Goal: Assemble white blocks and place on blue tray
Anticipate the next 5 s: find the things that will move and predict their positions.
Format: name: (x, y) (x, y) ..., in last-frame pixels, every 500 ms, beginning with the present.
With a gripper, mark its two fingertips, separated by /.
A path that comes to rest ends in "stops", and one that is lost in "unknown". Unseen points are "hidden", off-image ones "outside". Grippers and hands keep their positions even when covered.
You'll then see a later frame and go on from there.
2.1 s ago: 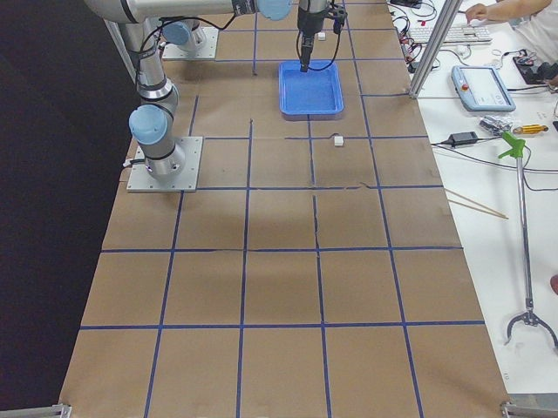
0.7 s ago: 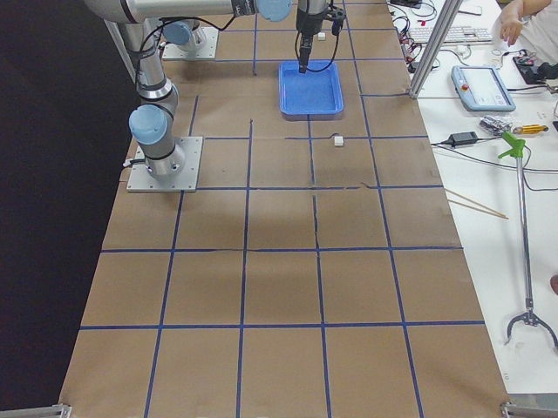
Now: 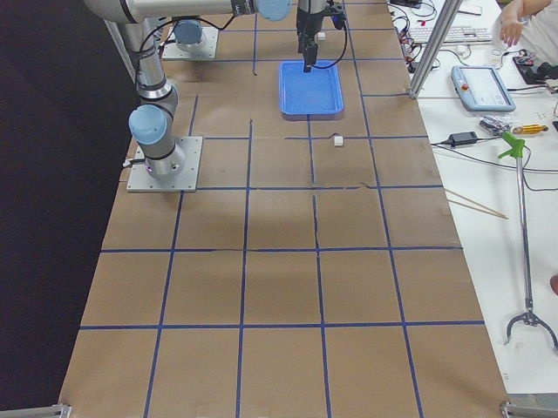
small white block: (322, 36) hidden hidden hidden hidden (322, 36) (316, 49) (310, 65) (307, 76) (306, 82) (306, 86)
robot's left gripper: outside (314, 6)/(317, 15) (316, 23)/(318, 32) (315, 29)/(317, 38) (316, 31)/(317, 36) (318, 29)/(318, 33) (315, 47)/(311, 51) (309, 64)/(302, 65) (306, 76)/(298, 76) (307, 83)/(299, 84) (312, 78)/(296, 80)
robot's right gripper: (301, 54)/(307, 71) (298, 59)/(314, 75) (307, 71)/(331, 79) (313, 83)/(339, 87) (315, 98)/(340, 100) (320, 117)/(344, 115) (326, 127)/(348, 125) (327, 133)/(349, 132) (326, 138)/(347, 137) (326, 139)/(345, 138) (332, 138)/(342, 138)

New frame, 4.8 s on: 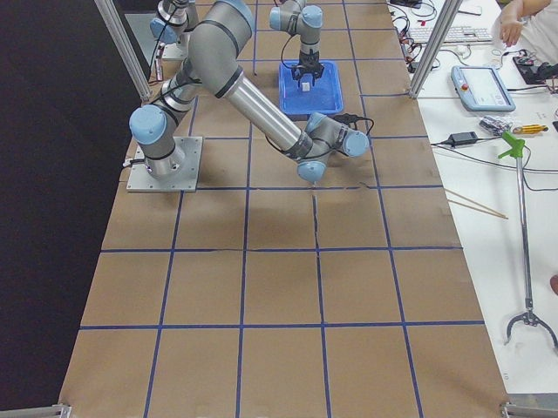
robot's left gripper: (310, 83)/(297, 84) (312, 65)/(292, 67) (305, 28)/(289, 36) outside/(288, 12) outside stops
robot's right gripper: (332, 138)/(342, 138) (334, 138)/(342, 137) (339, 131)/(347, 130) (329, 111)/(337, 111) (321, 94)/(329, 94) (310, 86)/(318, 87) (305, 89)/(313, 89) stops

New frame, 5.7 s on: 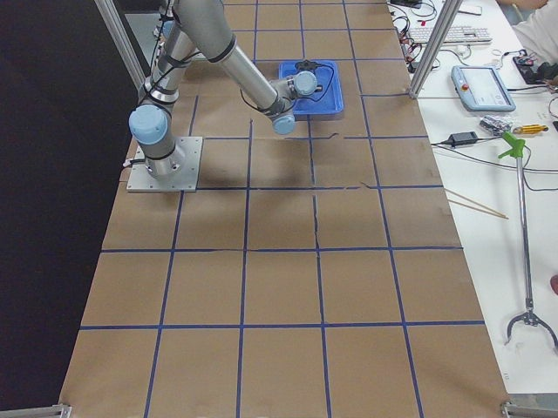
robot's right gripper: (301, 89)/(309, 89) (301, 89)/(309, 89) (300, 89)/(309, 89) (300, 88)/(310, 88) (299, 86)/(314, 88) (303, 81)/(323, 86) (304, 79)/(324, 88) (309, 80)/(326, 94) (307, 70)/(316, 87) (306, 62)/(309, 79) (307, 59)/(308, 76)

